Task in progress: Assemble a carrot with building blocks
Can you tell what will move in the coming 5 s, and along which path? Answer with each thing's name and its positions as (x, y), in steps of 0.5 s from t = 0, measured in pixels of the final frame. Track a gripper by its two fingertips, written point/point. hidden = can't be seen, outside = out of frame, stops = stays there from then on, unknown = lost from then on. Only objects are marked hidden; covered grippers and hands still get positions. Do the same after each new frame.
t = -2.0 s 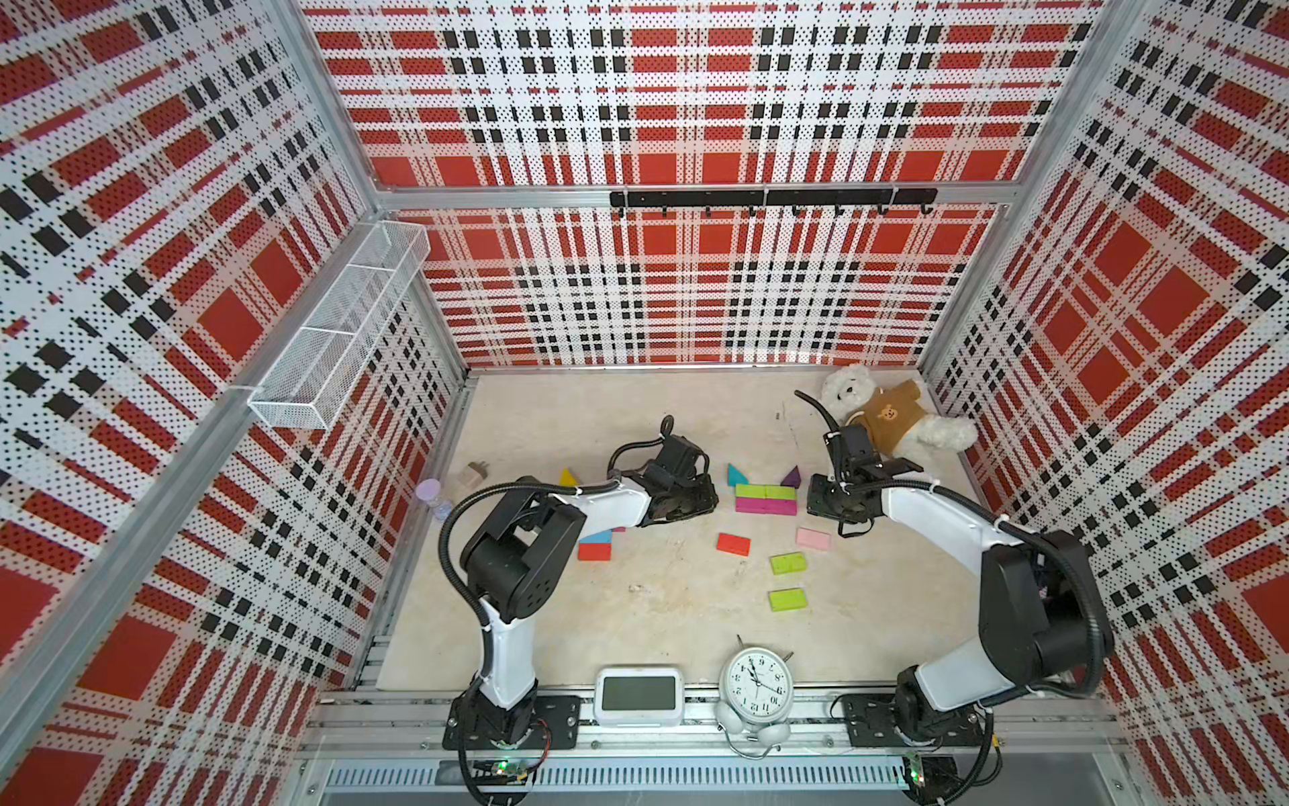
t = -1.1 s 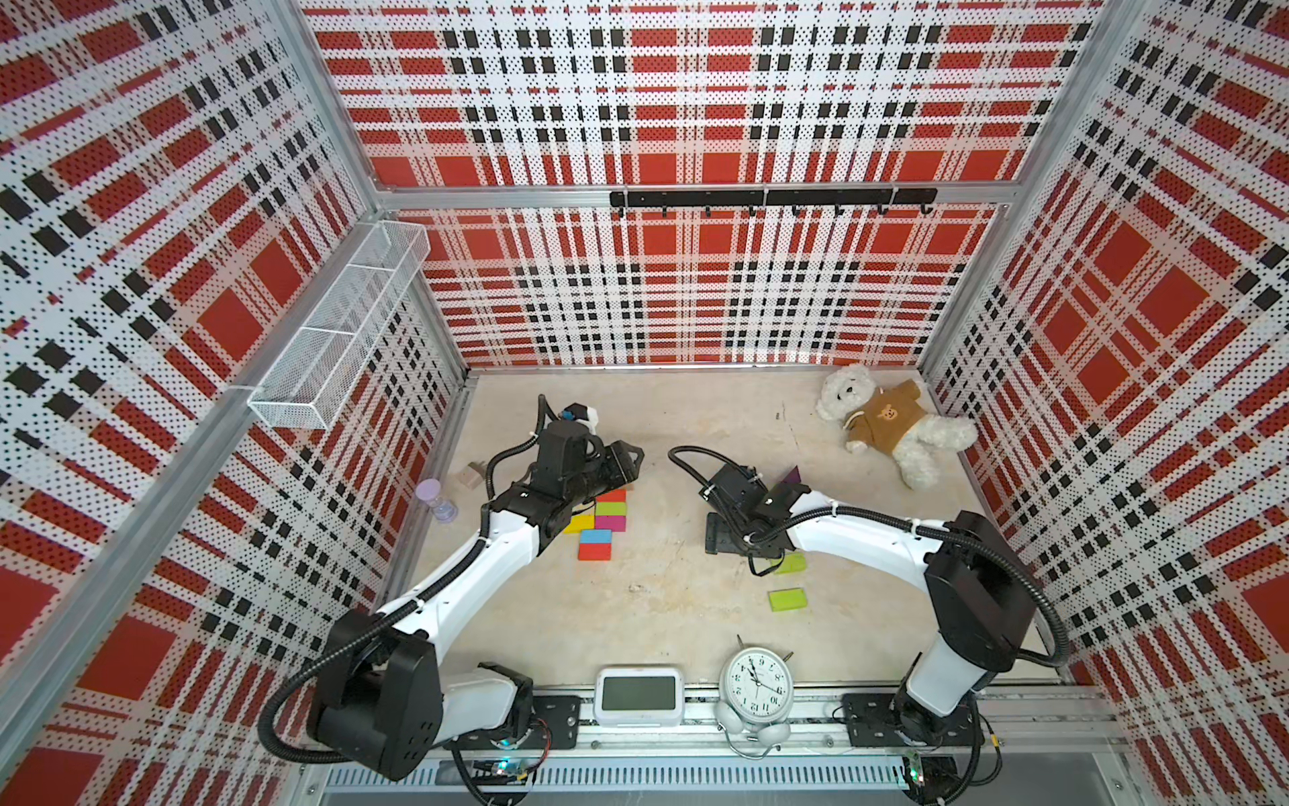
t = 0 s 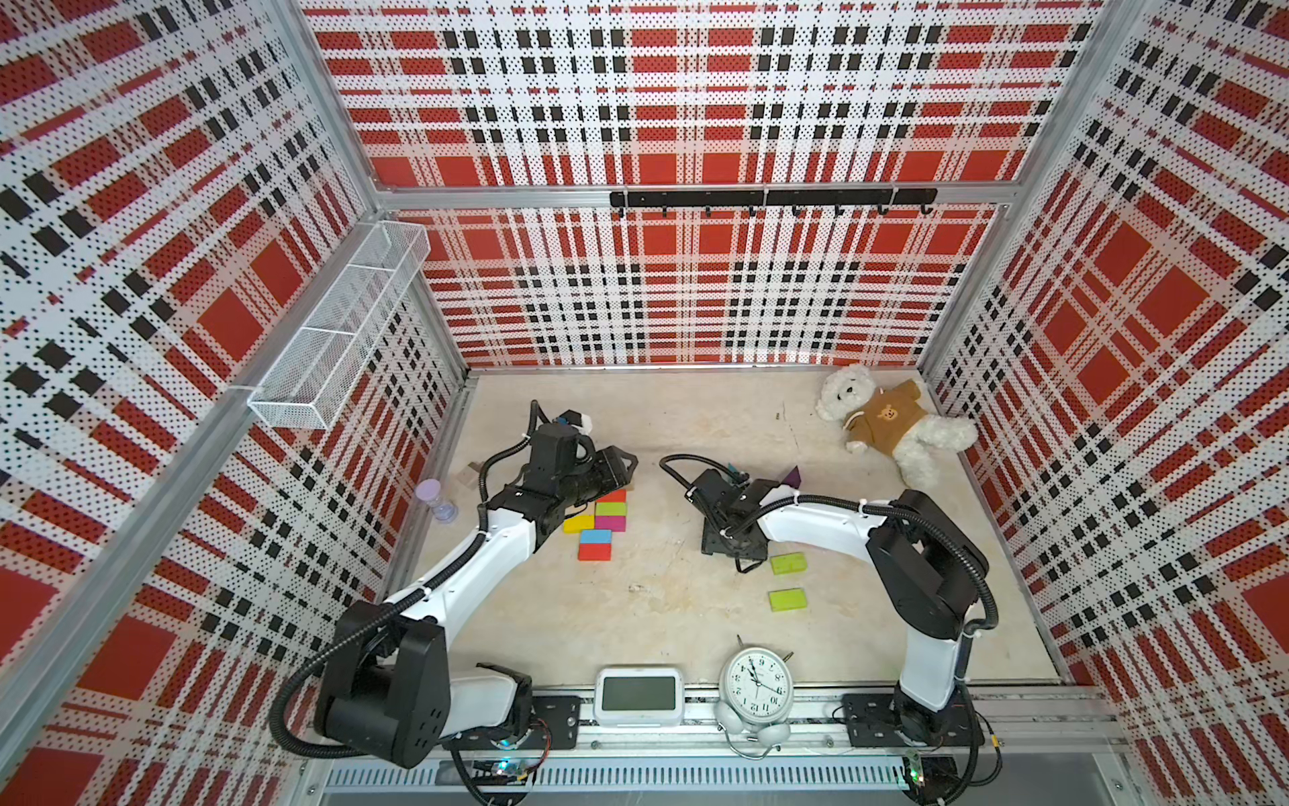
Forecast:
robot's right gripper: (714, 542)/(749, 547) (725, 535)/(753, 539) (736, 526)/(765, 528) (739, 523)/(767, 526) (738, 520)/(767, 523) (738, 518)/(767, 521) (738, 518)/(767, 521) (737, 517)/(772, 520) (740, 509)/(777, 515) (797, 521)/(838, 531) (798, 532)/(834, 540)

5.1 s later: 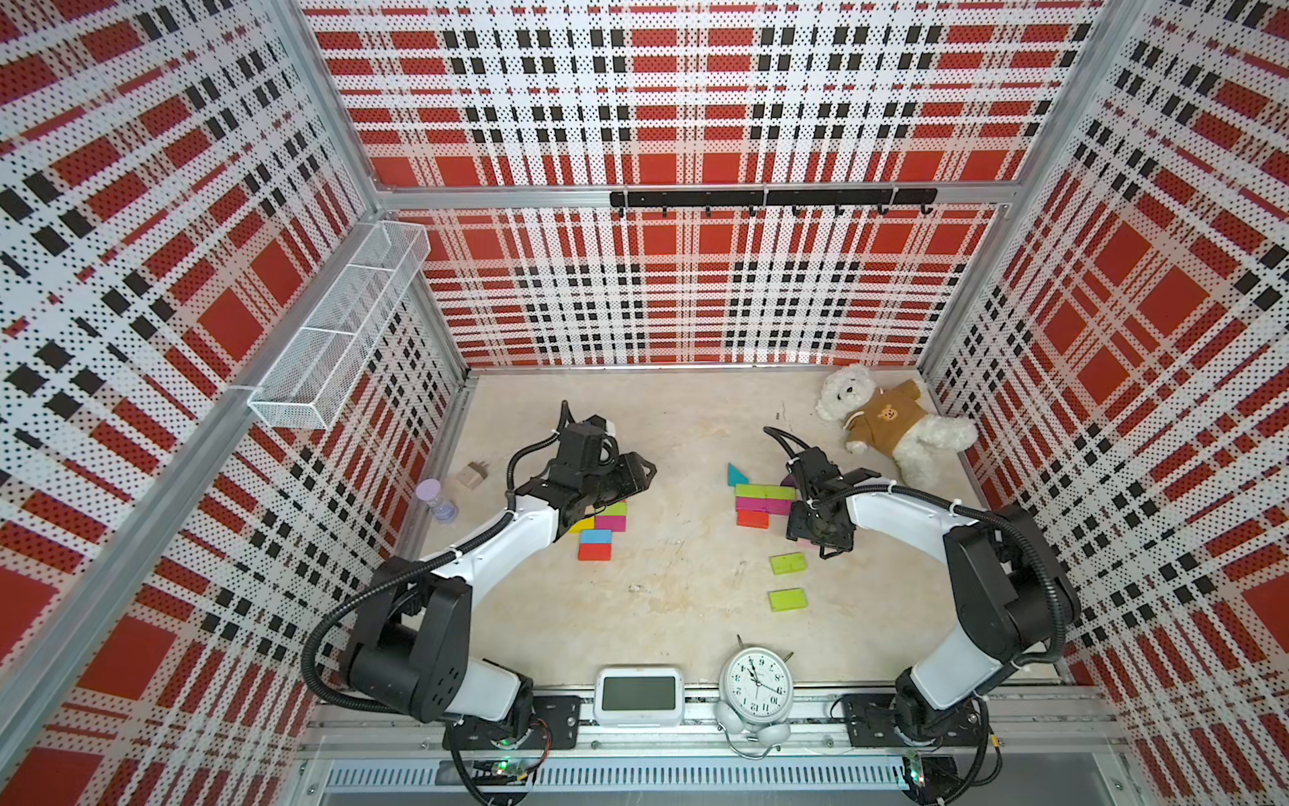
pink rectangular block: (812, 538) hidden hidden hidden hidden (783, 522) stops
robot's left gripper: (635, 478)/(656, 469) (640, 478)/(661, 469) (647, 478)/(668, 470) (648, 478)/(669, 470) (655, 481)/(674, 475) (697, 505)/(706, 504) (712, 517)/(721, 516) (714, 518)/(723, 517) (720, 520)/(729, 519) stops
robot's right gripper: (798, 532)/(832, 539) (796, 532)/(825, 538) (777, 523)/(806, 528) (773, 520)/(802, 526) (771, 515)/(805, 522) (812, 525)/(829, 530) (807, 536)/(822, 540) (800, 528)/(815, 533) stops

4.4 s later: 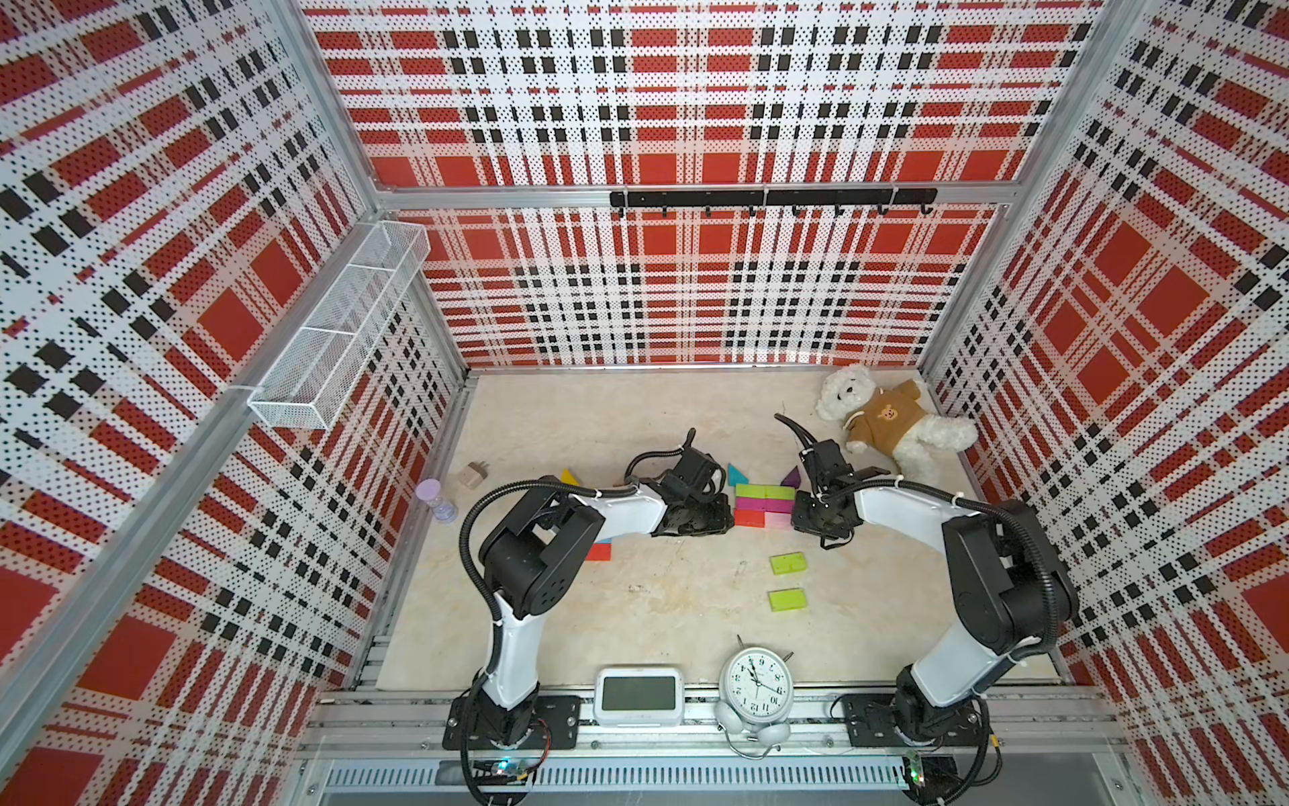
robot's left gripper: (726, 524)/(735, 523) (730, 523)/(738, 522) (732, 523)/(741, 521) (734, 521)/(742, 520) (736, 521)/(744, 520) (736, 520)/(744, 519) (732, 512)/(740, 511) (686, 479)/(700, 475) (649, 476)/(666, 469) stops
robot's right gripper: (797, 523)/(813, 527) (798, 524)/(814, 528) (798, 524)/(814, 528) (799, 523)/(815, 528) (800, 522)/(816, 527) (800, 520)/(816, 525) (804, 513)/(822, 517) (794, 530)/(821, 533) (778, 565)/(815, 562) (770, 571)/(806, 563) (774, 567)/(803, 561)

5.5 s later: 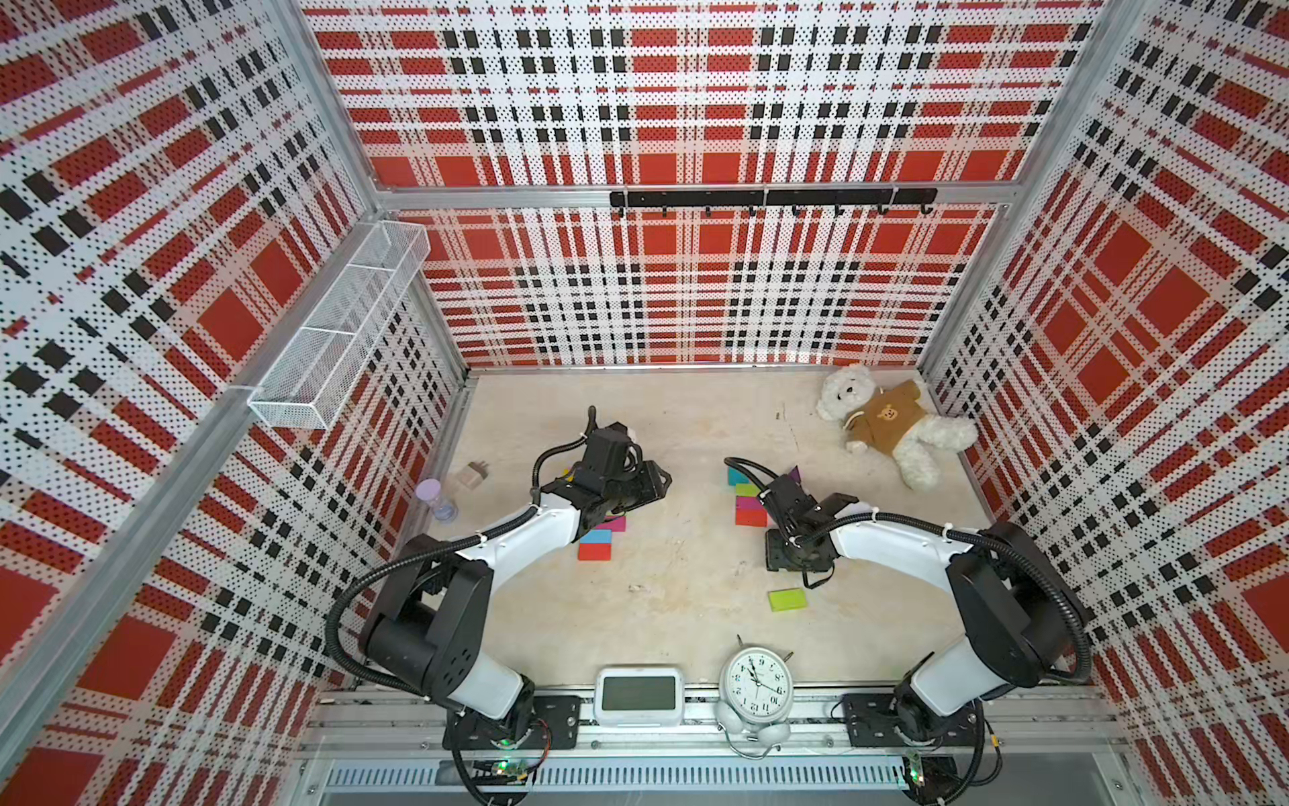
robot's right gripper: (772, 560)/(802, 561) (763, 547)/(793, 551) (754, 537)/(783, 541) (752, 535)/(783, 538) (752, 535)/(786, 537) (759, 539)/(797, 541) (774, 609)/(816, 604) (769, 606)/(805, 601) (770, 601)/(802, 599) (760, 575)/(792, 577) (754, 558)/(785, 562)

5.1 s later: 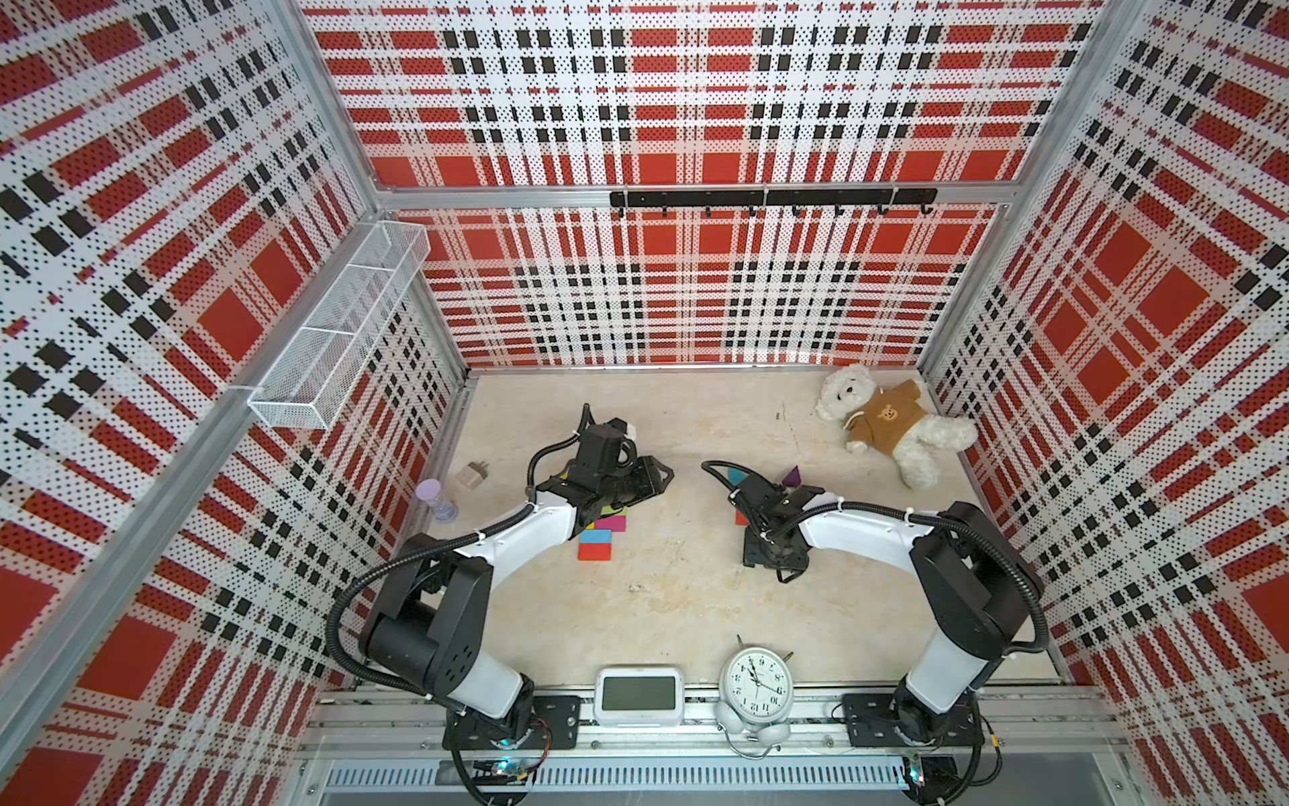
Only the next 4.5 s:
robot's left gripper: (655, 480)/(672, 473) (656, 481)/(672, 474) (656, 481)/(672, 474) (656, 482)/(672, 475) (656, 482)/(673, 475) (657, 482)/(673, 475) (630, 472)/(660, 462) (516, 464)/(569, 455) (496, 490)/(547, 482) (523, 470)/(572, 469)
robot's right gripper: (754, 557)/(785, 561) (754, 552)/(785, 556) (754, 549)/(784, 553) (753, 548)/(783, 551) (751, 547)/(784, 550) (751, 544)/(789, 548) (765, 498)/(809, 501) (859, 472)/(911, 482) (844, 469)/(894, 472) (835, 473)/(883, 472)

